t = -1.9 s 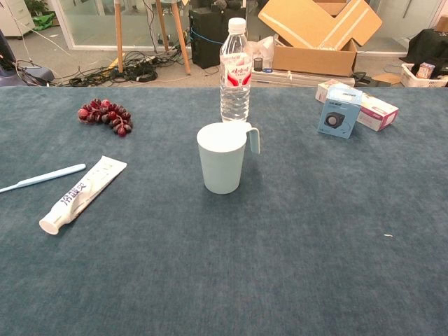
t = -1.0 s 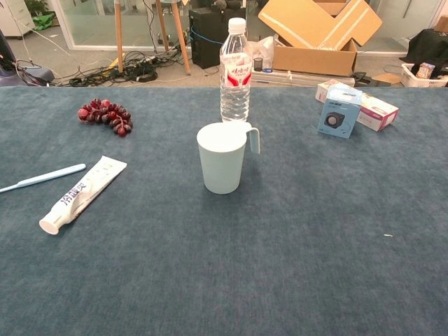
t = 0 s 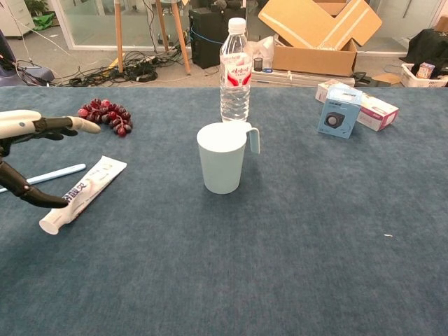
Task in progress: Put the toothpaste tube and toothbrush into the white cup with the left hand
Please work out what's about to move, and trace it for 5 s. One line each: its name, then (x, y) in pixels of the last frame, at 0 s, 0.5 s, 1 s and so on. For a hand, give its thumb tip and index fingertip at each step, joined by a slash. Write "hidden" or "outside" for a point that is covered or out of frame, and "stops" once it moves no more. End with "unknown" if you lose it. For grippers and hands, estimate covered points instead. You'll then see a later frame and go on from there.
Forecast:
white toothpaste tube: (84, 193) (84, 193) (84, 193) (84, 193) (84, 192) (85, 188) (81, 185) stops
left robot hand: (68, 204)/(100, 130) (92, 221)/(120, 152) (94, 225)/(119, 160) (85, 223)/(112, 158) (73, 222)/(102, 157) (59, 215)/(89, 151) (45, 202)/(71, 141) (48, 198)/(69, 140) (57, 200)/(68, 159) (62, 203)/(65, 174) (60, 191)/(59, 175)

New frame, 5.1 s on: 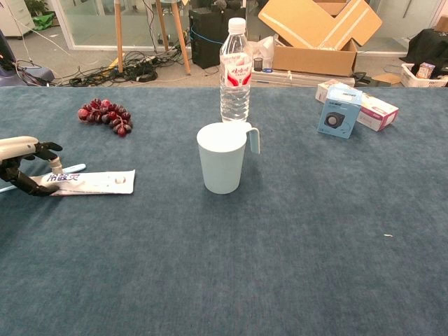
white toothpaste tube: (80, 183) (85, 177) (89, 159) (101, 131) (124, 92) (129, 53) (157, 41) (184, 50) (211, 57) (209, 78) (209, 96)
left robot hand: (59, 188)/(58, 175) (62, 176)/(62, 163) (72, 149)/(75, 135) (94, 116)/(98, 99) (117, 76)/(118, 58) (124, 37)/(122, 16) (145, 11)/(143, 0) (180, 18)/(178, 1) (209, 30)/(206, 9) (208, 56)/(207, 37) (208, 74)/(207, 58)

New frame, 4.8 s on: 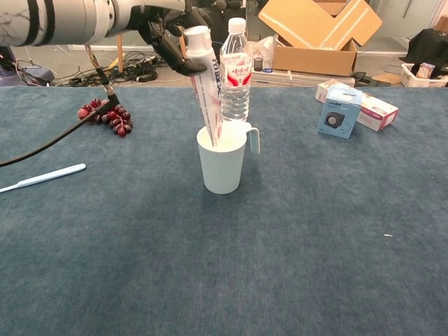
white toothpaste tube: (207, 89) (211, 106) (215, 120) (217, 132) (213, 134) stops
left robot hand: (206, 68)/(206, 50) (211, 84)/(209, 69) (215, 100)/(214, 85) (218, 114)/(218, 99) (213, 116)/(223, 100) (186, 113)/(204, 77) (97, 123)/(120, 81) (59, 149)/(71, 129) (54, 174)/(56, 160) (59, 180)/(56, 165) (61, 182)/(57, 168)

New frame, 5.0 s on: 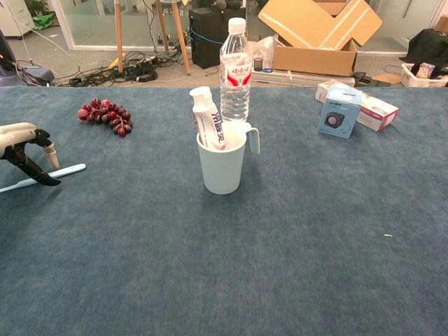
light blue toothbrush: (39, 179) (39, 179) (39, 179) (39, 179) (39, 179) (39, 179) (38, 180) (37, 176) (40, 149) (69, 85) (117, 36)
left robot hand: (61, 182)/(57, 168) (60, 185)/(54, 170) (58, 181)/(54, 171) (56, 178)/(54, 172) (58, 180)/(56, 172) (57, 182)/(54, 173) (55, 182)/(50, 174) (54, 176)/(48, 170) (59, 148)/(52, 140) (88, 78)/(80, 69) (134, 19)/(126, 13)

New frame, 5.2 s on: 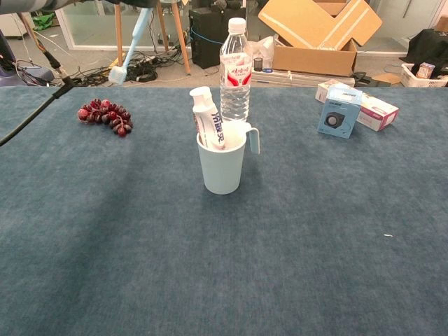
light blue toothbrush: (140, 25) (197, 15) (232, 23) (244, 37) (246, 54) (240, 66) (234, 73) (232, 81) (231, 90) (230, 100) (230, 132)
left robot hand: (155, 2)/(147, 0) (205, 0)/(196, 0) (240, 5)/(231, 4) (252, 16)/(243, 13) (253, 33)/(243, 27) (247, 48)/(237, 43) (241, 55)/(232, 50) (239, 64)/(231, 59) (237, 74)/(229, 69) (236, 80)/(231, 74) (229, 76)/(242, 66)

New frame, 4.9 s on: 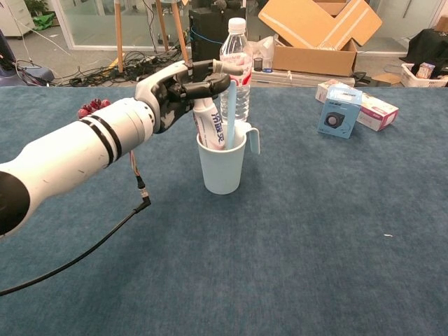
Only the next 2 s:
left robot hand: (230, 79)/(243, 71) (225, 62)/(237, 43) (148, 78)/(165, 49) outside outside

